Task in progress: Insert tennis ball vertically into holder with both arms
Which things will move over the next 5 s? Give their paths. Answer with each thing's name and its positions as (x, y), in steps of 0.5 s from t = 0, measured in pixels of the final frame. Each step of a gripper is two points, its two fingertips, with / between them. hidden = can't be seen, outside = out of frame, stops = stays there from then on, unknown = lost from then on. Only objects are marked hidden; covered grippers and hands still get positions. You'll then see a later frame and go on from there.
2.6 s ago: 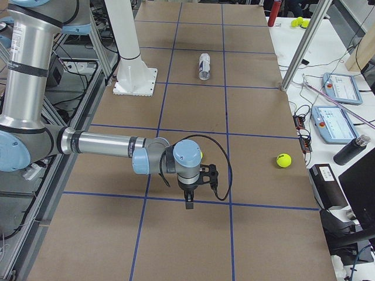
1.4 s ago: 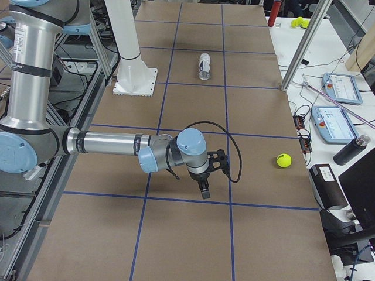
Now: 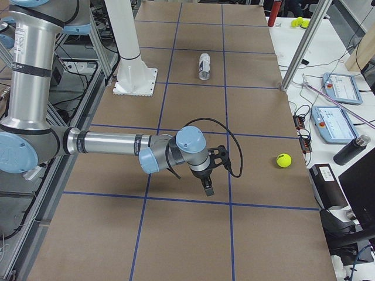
robot's left gripper: outside (232, 9)/(221, 12) (229, 26)/(216, 27) (222, 42)/(209, 41) (218, 49)/(205, 48) (219, 59)/(206, 58) (218, 65)/(205, 64) (215, 69)/(202, 68) (213, 71)/(200, 70) (211, 74)/(199, 73) (210, 76)/(198, 75)
robot's right gripper: (205, 173)/(211, 192) (205, 173)/(211, 192) (204, 173)/(210, 193) (204, 175)/(209, 194) (202, 177)/(207, 197) (201, 177)/(206, 197) stops

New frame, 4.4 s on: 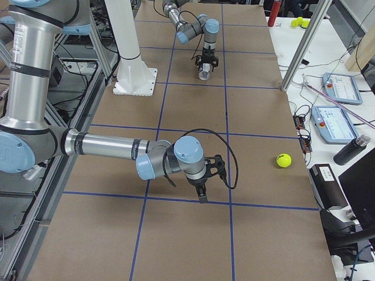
clear tennis ball can: (204, 66) (204, 66) (204, 67) (205, 66) (205, 66) (205, 65) (203, 67) (199, 70) (197, 71) (203, 70) (205, 70)
robot's left gripper: (212, 73)/(199, 72) (210, 76)/(198, 75) (211, 79)/(199, 78) (210, 80)/(200, 79) (211, 77)/(200, 76) (212, 72)/(201, 72) (212, 70)/(200, 71) (209, 64)/(197, 64) (205, 65)/(192, 65) (214, 57)/(203, 59) (215, 60)/(205, 62)

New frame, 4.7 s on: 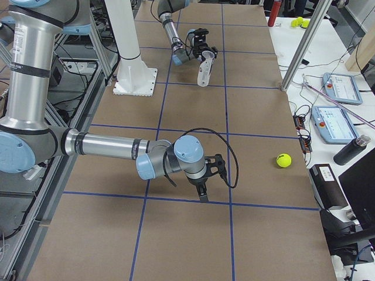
robot's right gripper: (200, 178)/(205, 198) (200, 178)/(205, 197) (201, 176)/(206, 196) (202, 175)/(206, 195) (202, 175)/(206, 195) (202, 174)/(205, 194) (204, 168)/(206, 188) (206, 147)/(205, 166) (205, 136)/(203, 151) (202, 140)/(201, 155) (199, 146)/(198, 160)

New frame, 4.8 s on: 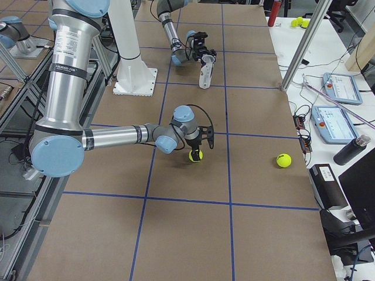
yellow tennis ball: (196, 156) (198, 150) (201, 144) (209, 114) (219, 75) (222, 53) (218, 51) (214, 49) (210, 50) (208, 56) (207, 60)
robot's right gripper: (200, 145)/(199, 159) (198, 148)/(197, 161) (201, 142)/(200, 151) (220, 110)/(219, 120) (230, 66)/(227, 76) (224, 47)/(219, 55) (215, 45)/(210, 53) (214, 45)/(209, 53) (215, 44)/(209, 54) (216, 44)/(209, 55) (222, 52)/(216, 63)

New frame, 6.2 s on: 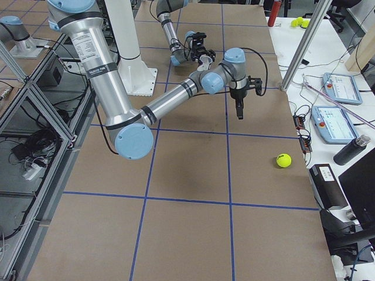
yellow tennis ball: (284, 160) (284, 160) (284, 160) (284, 160) (284, 160) (284, 160) (284, 157) (285, 149) (286, 140) (282, 127) (271, 110)
robot's right gripper: (241, 111)/(242, 123) (251, 138)/(254, 152) (269, 148)/(273, 162) (281, 150)/(284, 164) (284, 147)/(285, 160) (282, 151)/(282, 163) (281, 156)/(281, 167) (284, 156)/(285, 164) (286, 143)/(287, 152) (276, 119)/(277, 129) (262, 95)/(262, 105)

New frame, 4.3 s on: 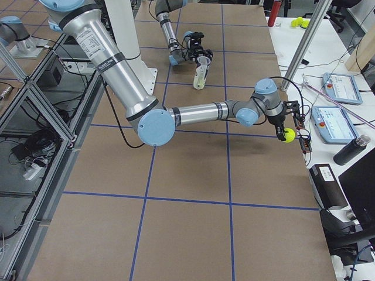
yellow tennis ball: (287, 135) (276, 118) (265, 102) (253, 89) (241, 78) (223, 68) (213, 59) (206, 53) (206, 52) (203, 59) (201, 68)
robot's right gripper: (283, 131)/(284, 140) (268, 104)/(268, 114) (260, 93)/(259, 103) (254, 87)/(253, 96) (237, 73)/(236, 82) (220, 63)/(218, 72) (209, 52)/(207, 61) (204, 49)/(202, 57) (204, 48)/(202, 56) (203, 46)/(199, 58) (202, 46)/(199, 58)

